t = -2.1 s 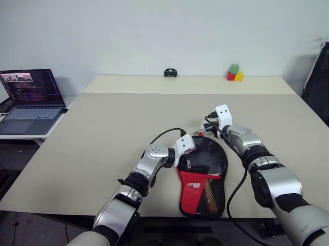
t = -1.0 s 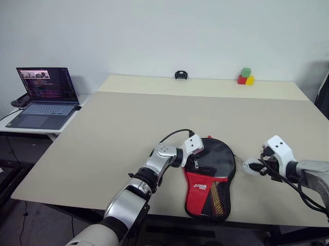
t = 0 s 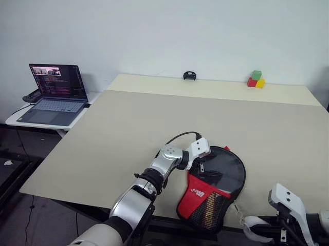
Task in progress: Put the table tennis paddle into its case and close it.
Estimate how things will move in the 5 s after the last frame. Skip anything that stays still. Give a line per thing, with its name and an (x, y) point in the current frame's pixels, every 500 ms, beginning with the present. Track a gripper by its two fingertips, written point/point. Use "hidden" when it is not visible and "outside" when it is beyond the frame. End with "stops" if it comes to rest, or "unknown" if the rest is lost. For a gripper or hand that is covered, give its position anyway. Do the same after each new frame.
red and black paddle case: (212, 188) (211, 188) (211, 188) (206, 185) (204, 184) (203, 183) (202, 176) (198, 173) (197, 171) (197, 171) (200, 172)
white plush keychain: (258, 229) (246, 223) (244, 225) (226, 232) (221, 233) (221, 229) (224, 228) (229, 216) (230, 211) (230, 212) (234, 213)
left gripper: (223, 175)/(216, 162) (222, 174)/(216, 162) (222, 174)/(215, 162) (216, 171)/(210, 157) (184, 163)/(181, 143) (184, 167)/(180, 146) (185, 169)/(180, 149) (186, 171)/(181, 151) (187, 171)/(182, 151) (188, 172)/(183, 152) (199, 160)/(192, 145)
right gripper: (250, 229)/(255, 218) (242, 210)/(248, 198) (238, 190)/(244, 178) (231, 162)/(245, 152) (220, 155)/(233, 149) (222, 151)/(227, 149) (216, 141)/(219, 138) (208, 137)/(212, 134) (204, 136)/(208, 132) (202, 132)/(208, 128) (219, 138)/(226, 133)

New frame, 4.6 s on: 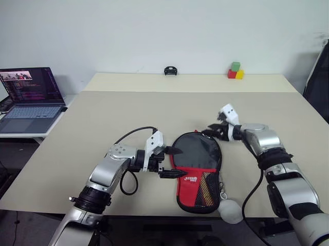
red and black paddle case: (197, 171) (201, 172) (201, 172) (202, 172) (201, 172) (201, 172) (201, 172) (201, 172) (201, 172) (203, 173) (206, 174)
white plush keychain: (230, 212) (234, 214) (234, 213) (233, 214) (232, 215) (232, 214) (231, 214) (234, 206) (240, 193) (246, 201) (247, 230)
left gripper: (188, 173)/(183, 152) (202, 156)/(194, 143) (209, 167)/(204, 150) (209, 170)/(206, 151) (208, 170)/(205, 151) (208, 170)/(205, 151) (208, 171)/(205, 151) (207, 171)/(204, 152) (207, 172)/(205, 153) (209, 174)/(207, 155) (213, 177)/(211, 157)
right gripper: (202, 132)/(208, 127) (224, 140)/(230, 134) (234, 182)/(240, 171) (230, 214)/(236, 199) (226, 220)/(232, 203) (224, 222)/(231, 203) (222, 224)/(230, 203) (225, 213)/(234, 195) (232, 197)/(240, 185) (239, 205)/(246, 193) (241, 236)/(246, 220)

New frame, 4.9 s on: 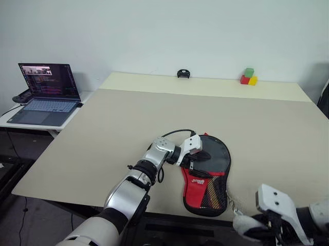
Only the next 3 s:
white plush keychain: (249, 228) (237, 240) (230, 245) (227, 244) (229, 199) (220, 193) (217, 193)
left gripper: (213, 177)/(211, 157) (213, 178)/(212, 158) (214, 179)/(212, 158) (215, 179)/(213, 158) (215, 179)/(214, 159) (210, 176)/(208, 155) (193, 167)/(189, 146)
right gripper: (243, 234)/(248, 218) (234, 243)/(238, 231) (227, 245)/(231, 237) (225, 245)/(230, 238) (220, 202)/(222, 181) (226, 193)/(229, 171) (230, 147)/(239, 134)

